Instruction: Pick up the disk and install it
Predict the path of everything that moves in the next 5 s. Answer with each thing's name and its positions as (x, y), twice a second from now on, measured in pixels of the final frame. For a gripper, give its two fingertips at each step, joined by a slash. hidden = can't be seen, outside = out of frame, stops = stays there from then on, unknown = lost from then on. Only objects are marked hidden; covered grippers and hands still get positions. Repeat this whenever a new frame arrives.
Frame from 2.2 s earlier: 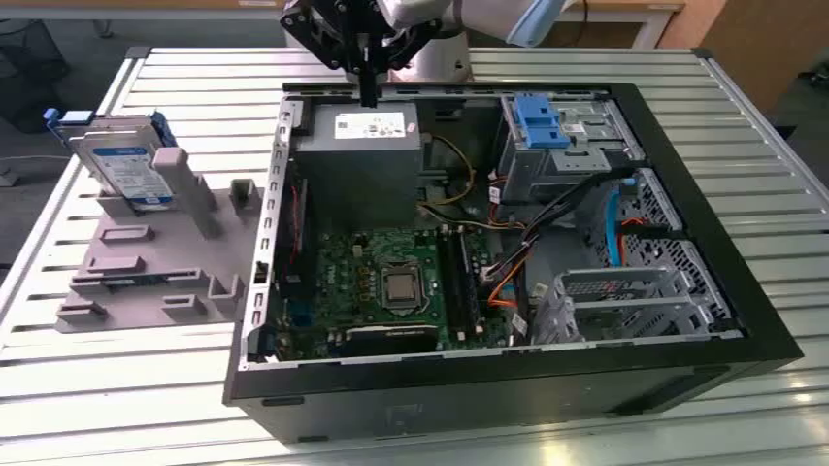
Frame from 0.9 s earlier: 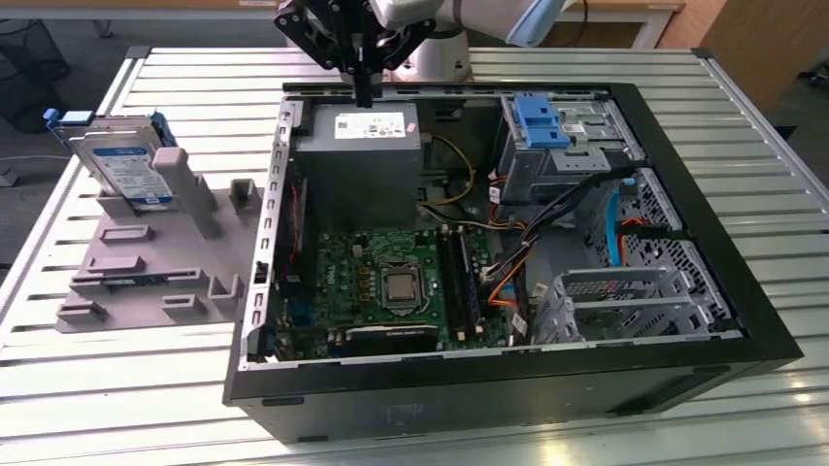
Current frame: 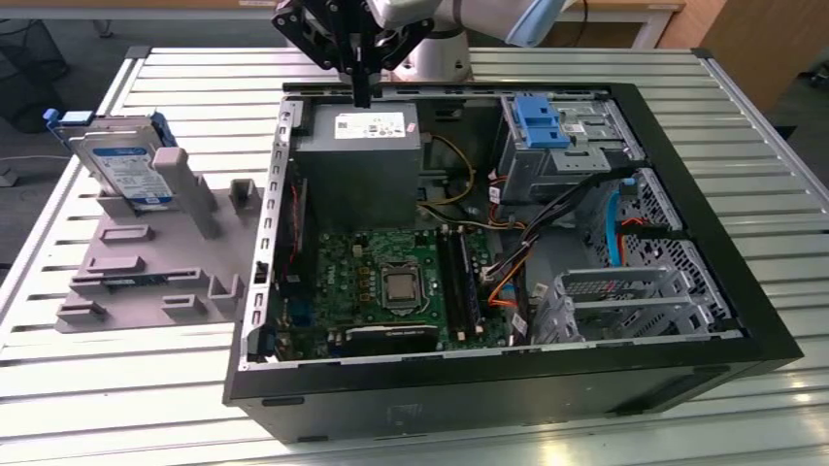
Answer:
black robot gripper: (359, 106)/(367, 106) (357, 106)/(365, 106) (355, 107)/(362, 107) (353, 107)/(360, 107) (351, 107)/(358, 107) (349, 107)/(356, 107) (347, 107)/(354, 107) stops

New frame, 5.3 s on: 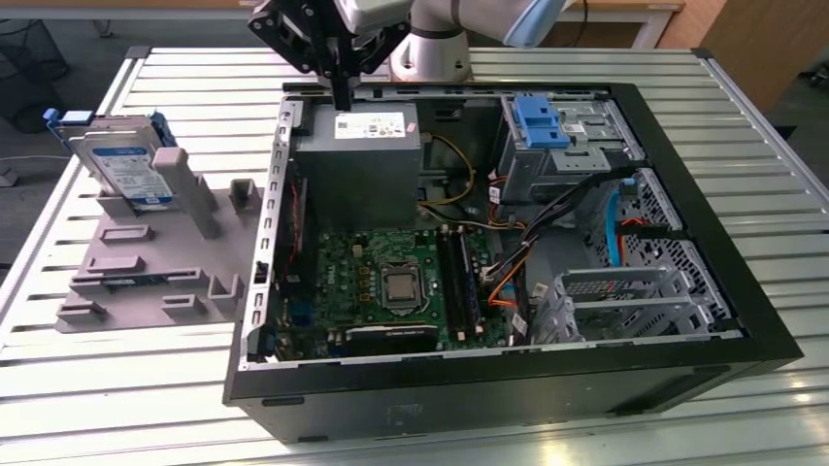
black robot gripper: (339, 109)/(347, 109) (338, 109)/(345, 109) (336, 109)/(344, 109) (334, 110)/(342, 110) (333, 110)/(340, 110) (331, 110)/(339, 110) (329, 111)/(337, 111) (328, 111)/(335, 111) stops

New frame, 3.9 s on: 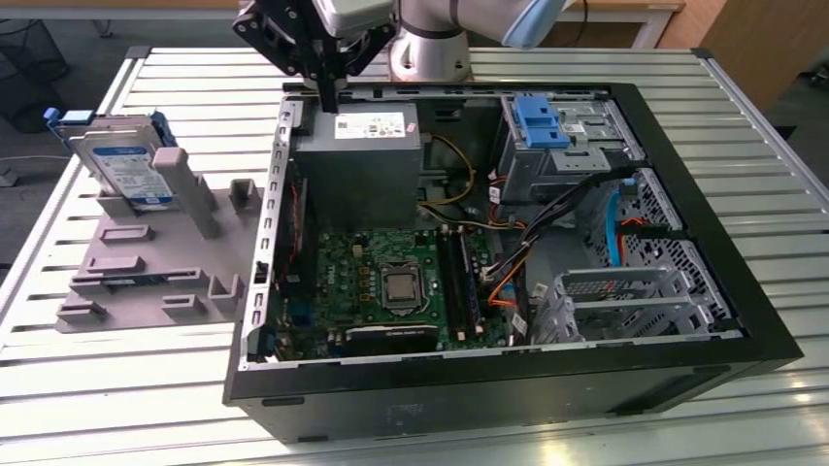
black robot gripper: (326, 111)/(334, 111) (324, 112)/(332, 112) (323, 112)/(330, 112) (321, 112)/(328, 112) (319, 113)/(327, 113) (317, 113)/(325, 113) (316, 114)/(324, 114) (315, 114)/(323, 114) (312, 114)/(320, 114) stops

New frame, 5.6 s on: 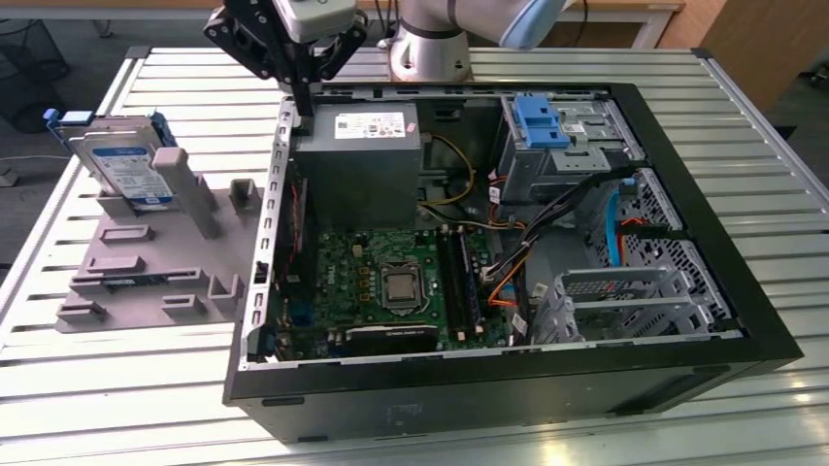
black robot gripper: (302, 115)/(310, 115) (299, 115)/(307, 115) (297, 116)/(305, 116) (294, 116)/(302, 116) (291, 116)/(299, 116) (288, 117)/(296, 117) (285, 118)/(293, 118) (283, 118)/(291, 118) stops

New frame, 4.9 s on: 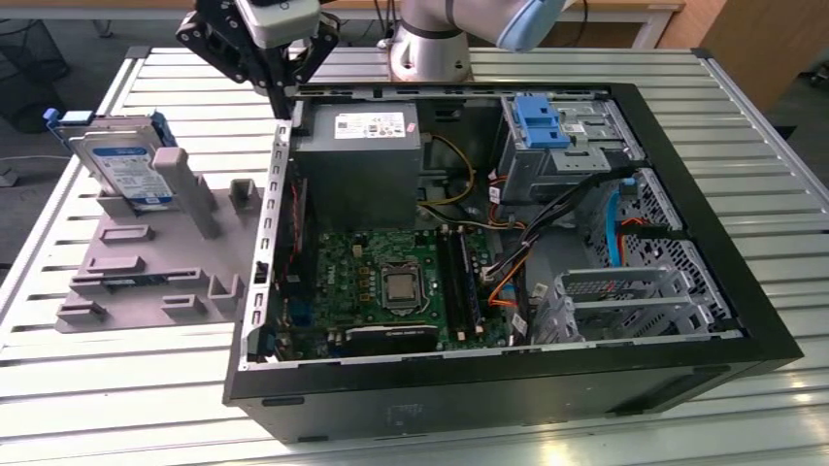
black robot gripper: (278, 118)/(286, 118) (278, 118)/(286, 118) (277, 117)/(284, 117) (272, 114)/(280, 114) (267, 111)/(275, 112) (262, 109)/(270, 110) (259, 107)/(267, 109) stops

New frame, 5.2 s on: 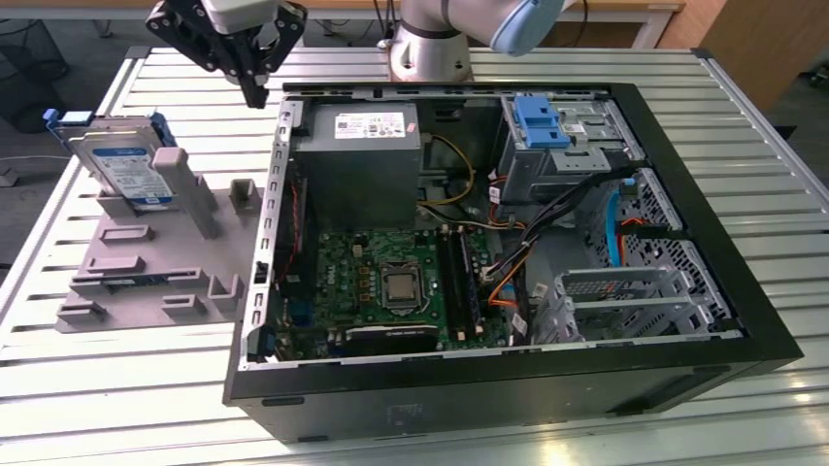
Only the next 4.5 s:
black robot gripper: (253, 106)/(260, 107) (252, 106)/(259, 107) (251, 105)/(259, 106) (251, 104)/(259, 105) (248, 103)/(256, 104) (246, 102)/(253, 103) (243, 101)/(250, 103) (239, 100)/(247, 102) (235, 99)/(242, 100) (232, 98)/(240, 100)

